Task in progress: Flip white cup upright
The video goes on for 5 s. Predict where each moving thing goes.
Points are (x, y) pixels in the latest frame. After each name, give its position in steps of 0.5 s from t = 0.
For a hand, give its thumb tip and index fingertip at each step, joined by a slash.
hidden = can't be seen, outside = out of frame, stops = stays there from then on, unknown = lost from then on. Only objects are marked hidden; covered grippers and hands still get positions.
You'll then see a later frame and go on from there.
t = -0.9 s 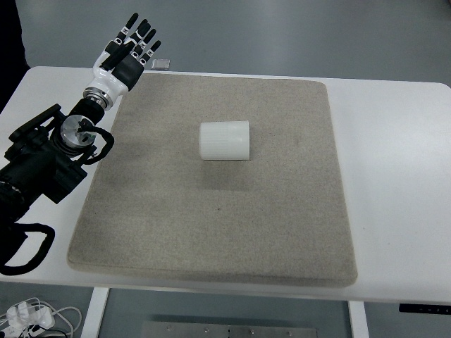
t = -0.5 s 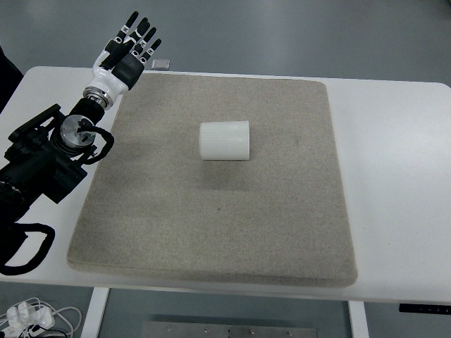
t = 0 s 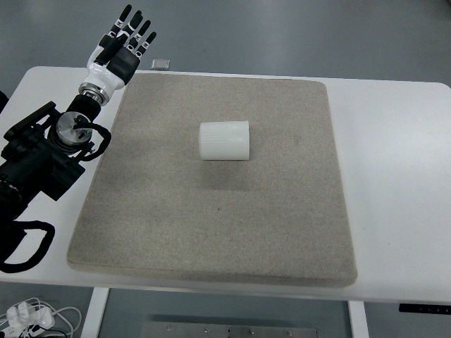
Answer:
white cup: (224, 141) (224, 141) (224, 141) (224, 141) (224, 141) (224, 141) (224, 141) (223, 141) (223, 140) (222, 125) (220, 93)
black and white robot hand: (141, 17)/(130, 6) (168, 3)/(147, 0) (205, 47)/(206, 0) (226, 116)/(255, 63) (225, 132)/(255, 85) (223, 149)/(256, 107) (220, 156)/(253, 118) (221, 161)/(254, 124) (222, 160)/(253, 123) (224, 143)/(249, 104) (223, 111)/(241, 66)

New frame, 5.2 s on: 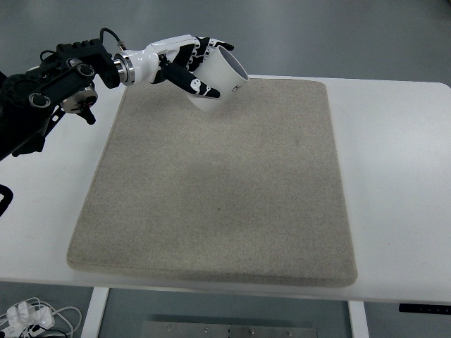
white cup: (216, 79) (203, 62) (201, 85) (207, 106) (209, 116) (209, 117) (204, 120) (199, 124) stops
black and white robot hand: (219, 95)/(233, 48) (204, 78)/(209, 25) (204, 100)/(203, 50) (212, 119)/(206, 72) (215, 128)/(208, 82) (216, 126)/(208, 79) (213, 115)/(204, 64) (210, 102)/(199, 48) (178, 28)/(151, 12) (154, 5)/(125, 0) (136, 7)/(113, 0)

